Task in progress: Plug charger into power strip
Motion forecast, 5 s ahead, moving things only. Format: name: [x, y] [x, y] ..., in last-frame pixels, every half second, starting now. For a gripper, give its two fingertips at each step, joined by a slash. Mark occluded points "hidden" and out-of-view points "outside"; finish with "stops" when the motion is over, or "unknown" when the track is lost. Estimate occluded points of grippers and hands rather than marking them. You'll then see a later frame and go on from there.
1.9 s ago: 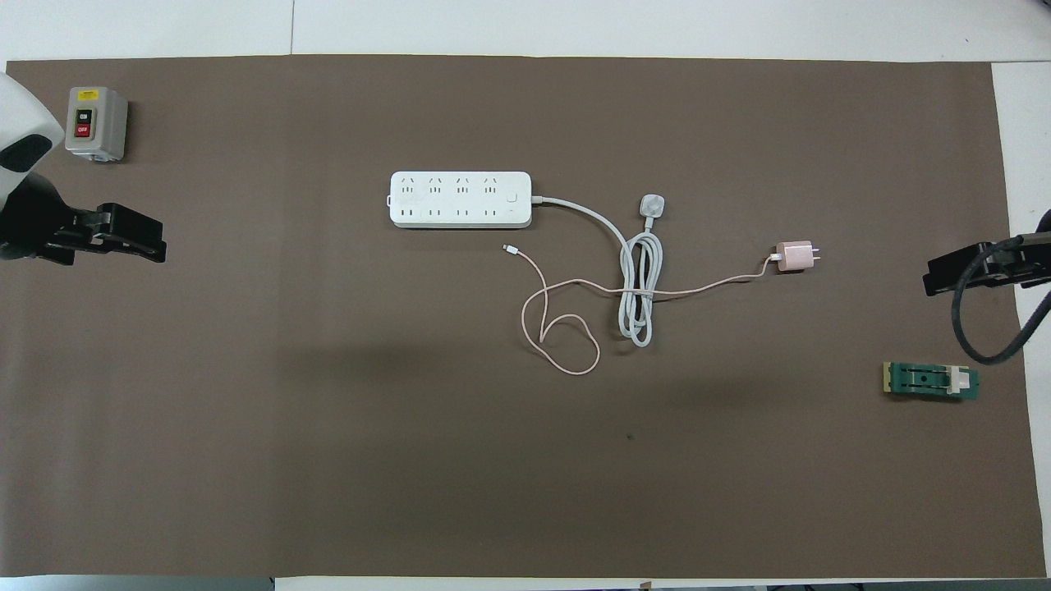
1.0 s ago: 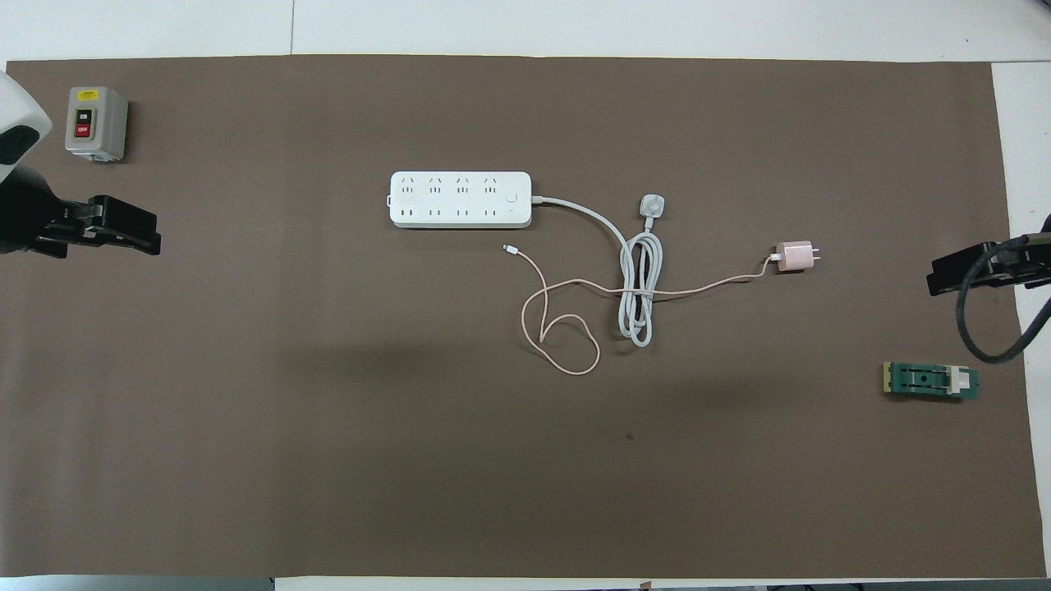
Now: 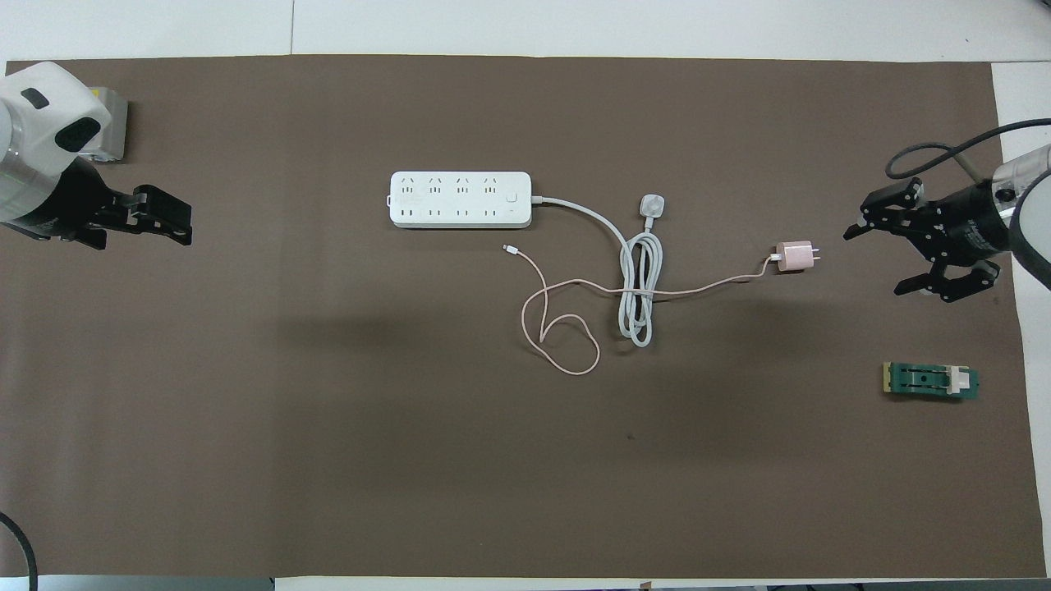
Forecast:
pink charger with cable: [795, 256] [795, 256] [795, 256] [795, 256] [795, 257] [792, 256] [782, 241] [712, 213] [584, 209] [494, 223] [431, 235]
robot's left gripper: [183, 235]/[102, 240] [198, 232]/[117, 243] [196, 232]/[115, 236] [194, 229]/[114, 233] [194, 228]/[114, 233] [193, 226]/[112, 230] [189, 218]/[108, 223] [204, 222]/[125, 222] [252, 231]/[183, 233] [332, 219]/[282, 231] [343, 185]/[337, 216]
robot's right gripper: [896, 285]/[848, 234] [839, 283]/[815, 227] [819, 275]/[804, 218] [809, 284]/[794, 230] [803, 279]/[789, 229] [798, 273]/[790, 245] [789, 257]/[781, 227] [725, 231]/[715, 198] [589, 229]/[580, 193] [483, 246]/[478, 209] [440, 256]/[437, 218]

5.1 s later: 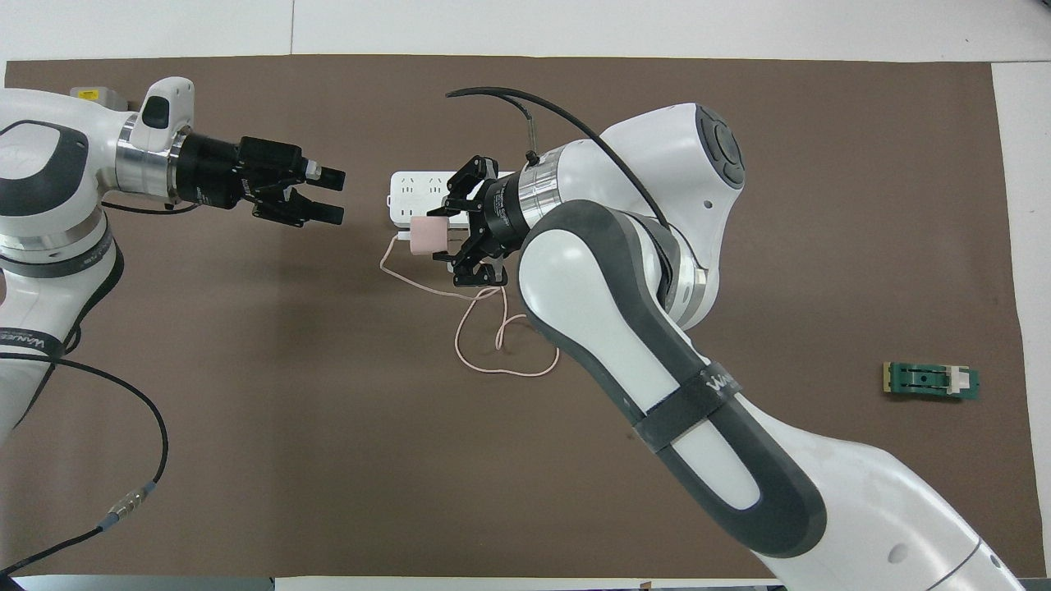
pink charger with cable: [429, 235] [414, 243] [402, 227] [391, 231] [388, 233] [390, 232] [392, 231] [392, 231] [391, 230] [387, 230] [327, 230]
robot's left gripper: [341, 182]/[340, 215] [352, 197]/[369, 227] [346, 229]/[367, 254] [352, 236]/[373, 258] [353, 228]/[374, 249] [367, 222]/[386, 242] [373, 220]/[391, 238] [373, 219]/[390, 237] [386, 220]/[395, 230] [388, 224]/[391, 231] [329, 212]/[328, 222]
robot's right gripper: [438, 256]/[435, 218] [423, 262]/[421, 225] [410, 248]/[408, 212] [396, 255]/[394, 219] [396, 255]/[394, 218] [398, 253]/[396, 216] [399, 251]/[398, 215] [400, 251]/[398, 215] [400, 251]/[398, 214] [396, 252]/[395, 216] [411, 258]/[411, 189]

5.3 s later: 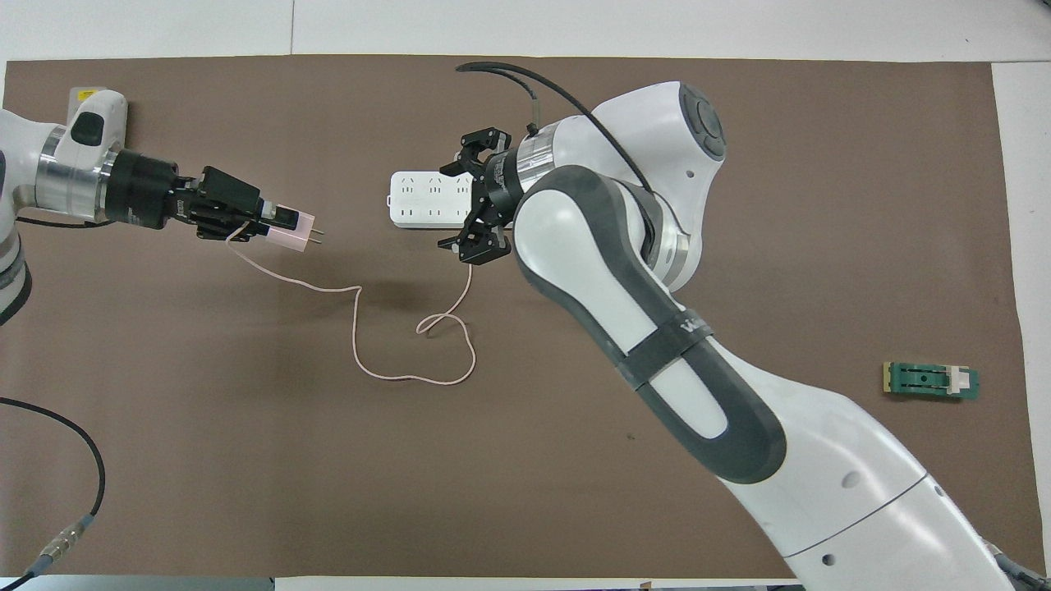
pink charger with cable: [291, 230] [236, 222] [197, 220] [160, 218] [146, 212] [157, 210] [202, 197] [281, 195] [374, 189] [385, 191] [402, 205]
robot's left gripper: [294, 220]/[290, 230] [243, 213]/[230, 219] [220, 222]/[203, 222] [166, 211]/[148, 212] [157, 207]/[134, 209] [162, 203]/[138, 206] [202, 185]/[178, 196] [291, 186]/[277, 205] [370, 180]/[365, 200] [376, 180]/[377, 200] [397, 194]/[397, 213]
robot's right gripper: [445, 241]/[447, 174] [552, 197]/[554, 129] [647, 204]/[640, 133] [719, 223]/[692, 153] [775, 225]/[723, 172] [837, 210]/[768, 188] [912, 187]/[833, 192] [978, 240]/[887, 252] [983, 284]/[893, 293] [977, 275]/[889, 285] [987, 267]/[898, 274]

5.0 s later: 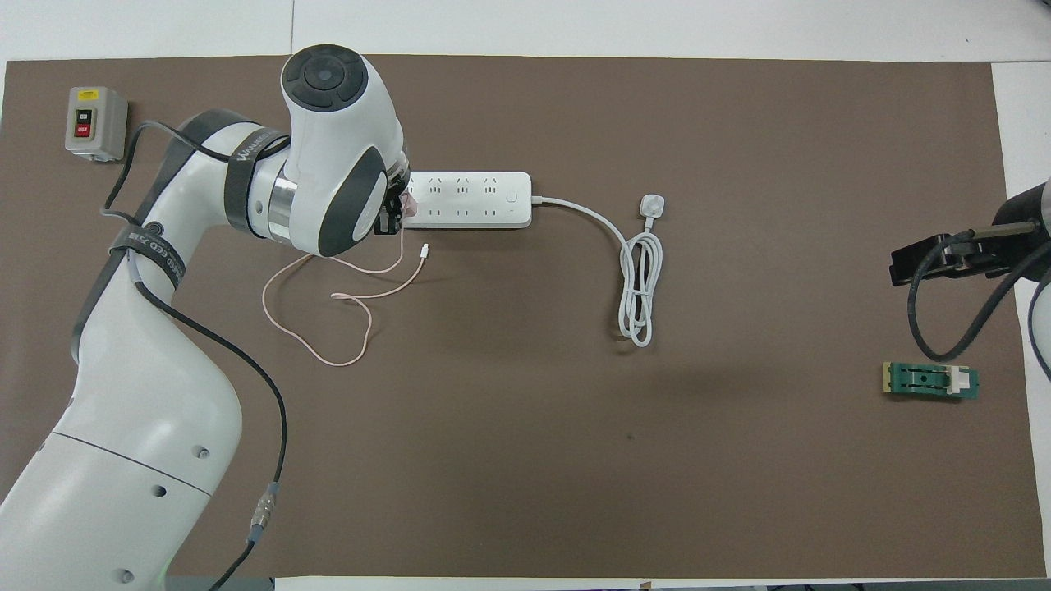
robot's left gripper: [396, 194]/[397, 213] [398, 198]/[398, 216] [398, 197]/[398, 216] [400, 197]/[399, 216] [401, 199]/[401, 218] [401, 199]/[401, 218] [373, 141]/[375, 201] [295, 116]/[272, 181] [171, 142]/[105, 184] [68, 192]/outside [70, 206]/outside

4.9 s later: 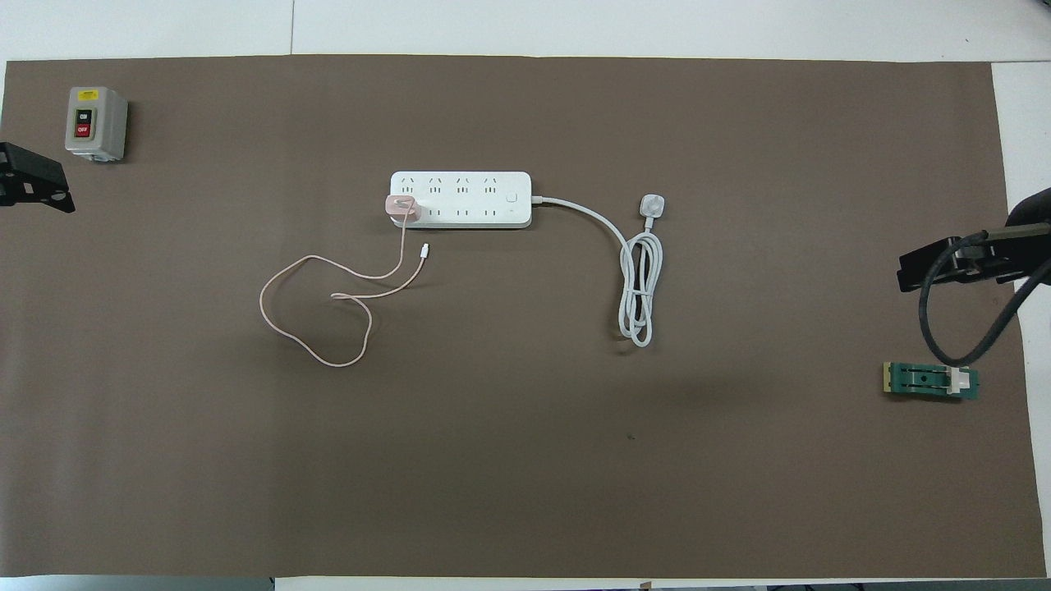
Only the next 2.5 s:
robot's left gripper: [60, 204]/outside [137, 226]/[53, 243] [148, 256]/[63, 265] [153, 278]/[68, 287] [158, 289]/[73, 291] [159, 295]/[75, 295]

